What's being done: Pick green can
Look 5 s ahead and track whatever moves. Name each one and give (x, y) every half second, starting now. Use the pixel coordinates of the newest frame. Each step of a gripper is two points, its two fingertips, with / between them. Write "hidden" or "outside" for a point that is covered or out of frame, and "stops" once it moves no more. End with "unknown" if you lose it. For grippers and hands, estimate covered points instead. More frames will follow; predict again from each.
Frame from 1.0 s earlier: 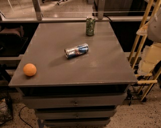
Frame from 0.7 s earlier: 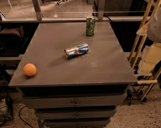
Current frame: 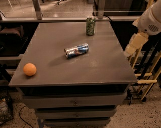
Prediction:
robot gripper: (126, 55)/(134, 24) (119, 45)/(130, 20) (116, 44)/(128, 20) (102, 42)/(112, 21) (94, 38)/(105, 19) (88, 36)/(100, 19) (82, 33)/(95, 18) (80, 30)/(92, 18) (79, 28)/(90, 17) (82, 26)/(90, 18) (86, 24)/(91, 19)

